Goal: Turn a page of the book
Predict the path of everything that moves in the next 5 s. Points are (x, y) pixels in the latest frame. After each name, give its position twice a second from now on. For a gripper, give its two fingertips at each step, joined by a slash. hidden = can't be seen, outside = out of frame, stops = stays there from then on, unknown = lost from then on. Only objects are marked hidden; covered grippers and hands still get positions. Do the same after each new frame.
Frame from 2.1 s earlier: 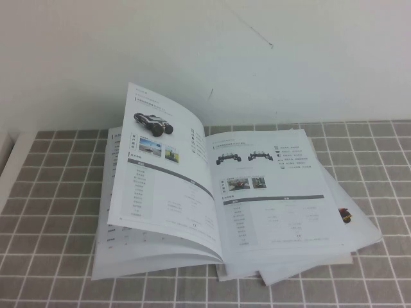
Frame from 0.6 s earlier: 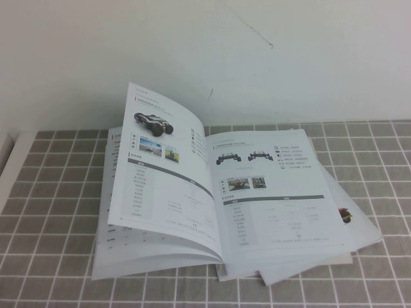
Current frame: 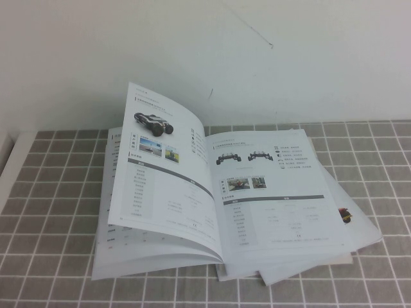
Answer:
robot's left gripper: outside outside outside (8, 292)/(8, 292) outside outside (85, 110)/(85, 110) (213, 154)/(213, 154) (197, 164)/(197, 164) (192, 185)/(192, 185) (193, 202)/(194, 202)
robot's right gripper: outside outside outside outside outside outside outside outside (387, 205)/(389, 205) (334, 201)/(352, 198) (322, 208)/(338, 205)

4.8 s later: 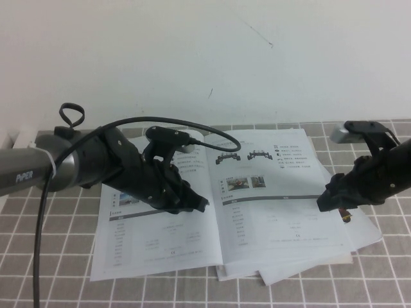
printed book page: (274, 193) (273, 190) (272, 190) (268, 190) (263, 188) (250, 177) (241, 166) (240, 162) (244, 165) (241, 164) (237, 163)
robot's left gripper: (193, 193)/(193, 194) (194, 203)/(194, 203) (195, 205)/(195, 205) (195, 205)/(195, 205) (195, 206)/(195, 206) (195, 208)/(195, 208) (197, 211)/(197, 211) (197, 211)/(197, 211) (200, 201)/(200, 201) (206, 179)/(206, 179) (275, 147)/(275, 147)
robot's right gripper: (323, 201)/(340, 198) (319, 210)/(335, 207) (302, 195)/(316, 194) (318, 199)/(334, 196) (306, 205)/(320, 203) (289, 196)/(301, 198) (267, 173)/(274, 177) (265, 159)/(270, 165) (265, 130)/(270, 136) (264, 130)/(269, 137) (246, 127)/(251, 133)

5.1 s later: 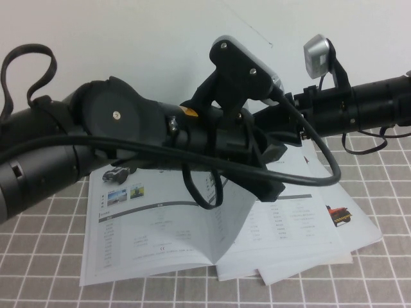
printed book page: (236, 162) (236, 162) (235, 162) (231, 164) (230, 166) (230, 166) (228, 167) (226, 169) (224, 170) stops
robot's left gripper: (277, 136)/(277, 136) (273, 131)/(273, 131) (273, 140)/(273, 140) (270, 149)/(270, 149) (262, 155)/(262, 155) (262, 156)/(262, 156) (275, 148)/(275, 148) (280, 180)/(280, 180) (265, 194)/(265, 194) (261, 194)/(261, 195) (255, 194)/(255, 194)
robot's right gripper: (246, 126)/(251, 133) (247, 130)/(252, 136) (246, 131)/(252, 136) (247, 133)/(252, 138) (247, 136)/(253, 141) (246, 141)/(252, 145) (232, 149)/(239, 153) (231, 149)/(237, 152) (242, 140)/(249, 142) (291, 166)/(293, 165) (286, 227)/(286, 227)

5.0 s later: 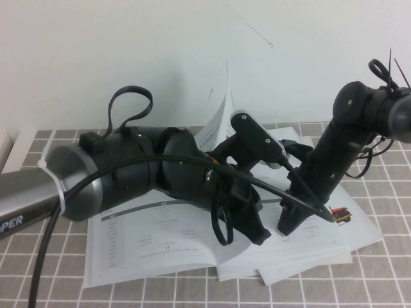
printed book page: (223, 171) (189, 175) (159, 181) (153, 196) (149, 192) stops
robot's left gripper: (255, 194)/(255, 194) (190, 205)/(190, 205) (162, 228)/(162, 228) (161, 232)/(161, 232) (122, 115)/(122, 115) (25, 167)/(25, 167) (0, 239)/(0, 239) (26, 236)/(26, 236) (26, 235)/(26, 235) (29, 264)/(29, 264) outside
robot's right gripper: (286, 227)/(286, 227) (289, 227)/(289, 227) (289, 227)/(289, 227) (288, 223)/(288, 223) (326, 113)/(326, 113) outside outside outside outside stops

